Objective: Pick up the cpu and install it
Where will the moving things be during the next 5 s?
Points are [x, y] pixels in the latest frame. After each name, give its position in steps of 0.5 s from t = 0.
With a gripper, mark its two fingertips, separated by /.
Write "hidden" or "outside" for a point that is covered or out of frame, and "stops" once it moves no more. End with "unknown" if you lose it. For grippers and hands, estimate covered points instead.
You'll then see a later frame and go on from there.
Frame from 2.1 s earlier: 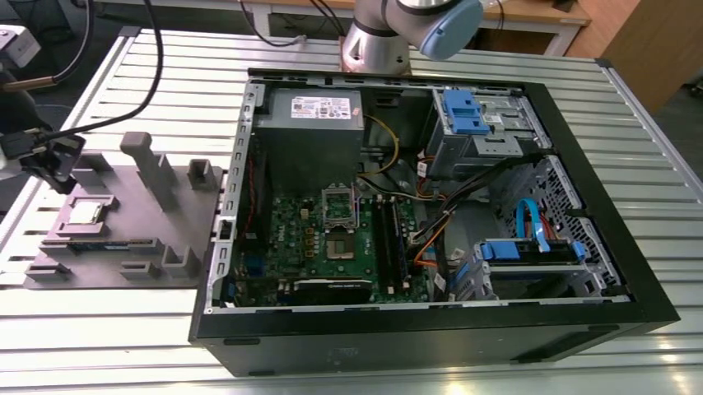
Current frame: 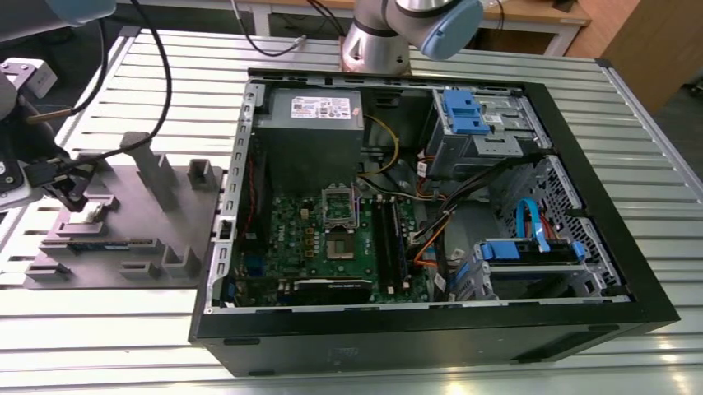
gripper: [86, 216]/[85, 216] [87, 217]/[86, 217] [88, 218]/[87, 218] [88, 219]/[87, 218] [93, 219]/[83, 218] [101, 219]/[73, 218] [105, 218]/[69, 217] [107, 220]/[71, 219] stops

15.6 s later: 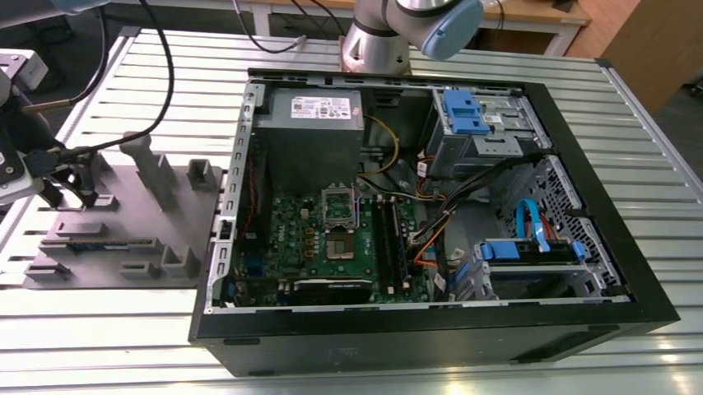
silver square CPU chip: [71, 201] [66, 195] [60, 189] [54, 183] [48, 177] [40, 168] [29, 156] [16, 142] [7, 133] [2, 127] [7, 127]
gripper: [96, 211]/[66, 212] [96, 211]/[66, 212] [93, 208]/[63, 208] [86, 200]/[54, 200] [76, 190]/[44, 190] [67, 180]/[33, 180] [57, 169]/[22, 169] [46, 156]/[9, 156] [34, 143]/outside stops

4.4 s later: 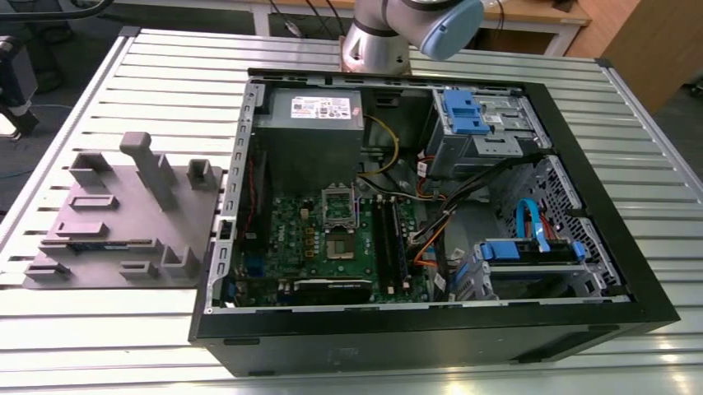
silver square CPU chip: [1, 127] [6, 127] [11, 127] [22, 127] [31, 127] [36, 127] [36, 127] [37, 127] [38, 127] [41, 127] [45, 127]
gripper: [32, 141]/outside [32, 141]/outside [41, 141]/[2, 141] [53, 141]/[15, 141] [63, 141]/[25, 141] [66, 141]/[27, 141] [66, 141]/[27, 141] [66, 141]/[28, 141] [67, 141]/[29, 141] [71, 141]/[33, 141] [76, 141]/[38, 141]

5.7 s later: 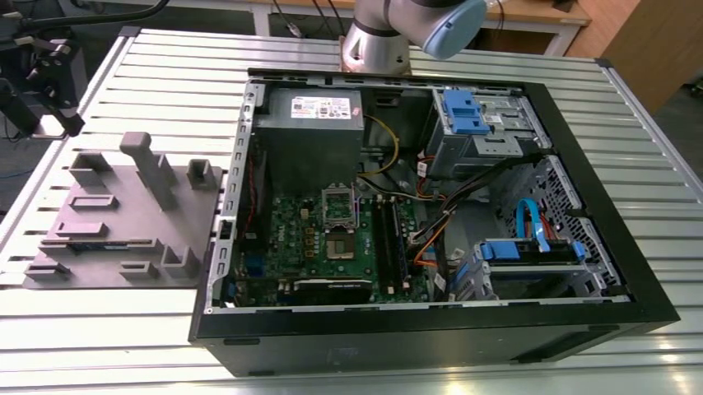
silver square CPU chip: [49, 127] [51, 127] [52, 127] [53, 127] [57, 127] [61, 127] [65, 127] [69, 127] [75, 128] [80, 128] [83, 128]
gripper: [78, 141]/[40, 141] [80, 141]/[42, 141] [80, 141]/[42, 141] [81, 141]/[43, 141] [84, 141]/[46, 141] [88, 141]/[50, 141] [93, 141]/[55, 141] [97, 141]/[59, 141] [102, 141]/[64, 141] [108, 141]/[70, 141] [114, 141]/[76, 142]

